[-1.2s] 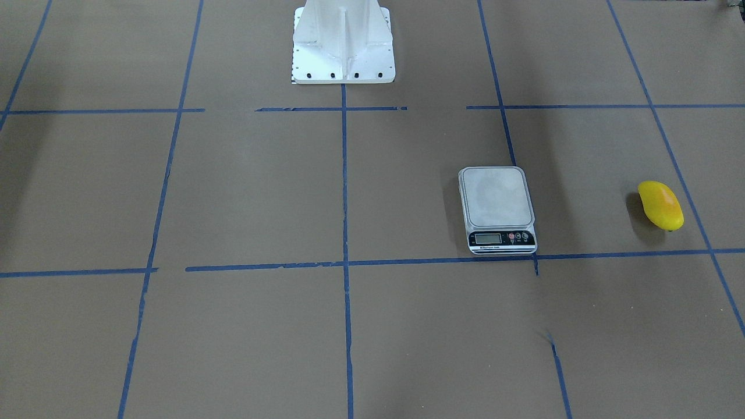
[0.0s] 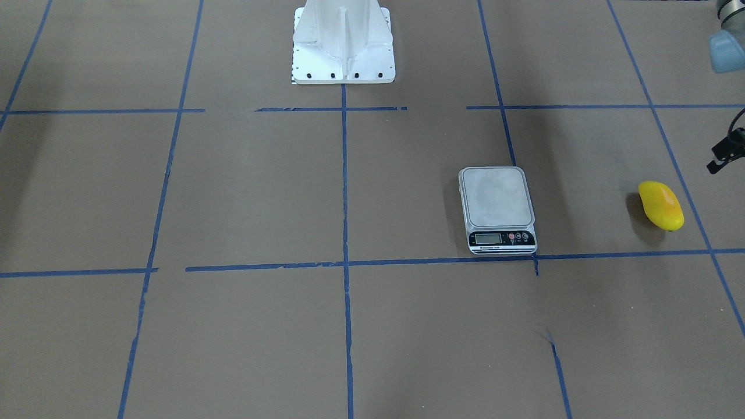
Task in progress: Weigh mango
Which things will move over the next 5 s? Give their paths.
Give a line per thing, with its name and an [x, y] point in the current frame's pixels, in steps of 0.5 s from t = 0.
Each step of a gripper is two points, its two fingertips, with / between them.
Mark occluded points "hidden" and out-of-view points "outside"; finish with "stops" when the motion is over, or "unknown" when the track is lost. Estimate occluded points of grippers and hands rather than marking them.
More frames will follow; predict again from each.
yellow mango: [660, 205] [660, 205] [660, 205] [662, 204] [662, 202] [651, 189] [595, 194] [549, 197] [521, 197] [497, 198] [497, 198]
robot's left gripper: outside/[711, 169] [702, 189]/[665, 190] [689, 204]/[652, 206] [683, 208]/[646, 209] [673, 207]/[647, 207] [660, 194]/[633, 193] [631, 200]/[601, 200] [547, 201]/[518, 203] [513, 202]/[487, 203] [516, 199]/[480, 200] [558, 202]/[515, 201]

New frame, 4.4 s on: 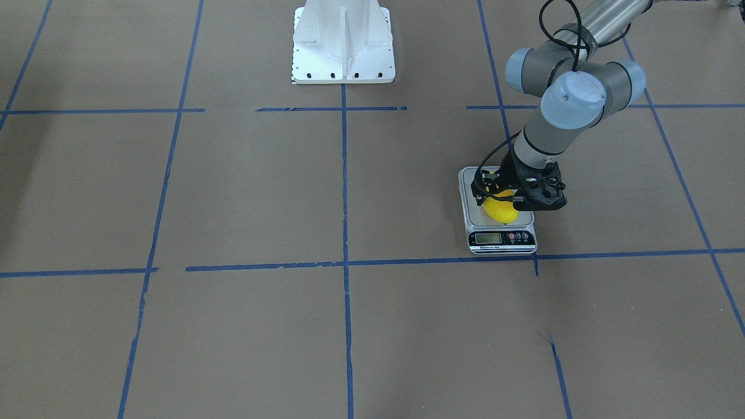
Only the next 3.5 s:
robot's left gripper: [514, 200]/[481, 201] [546, 201]/[504, 201] [672, 199]/[621, 197] outside outside outside stops

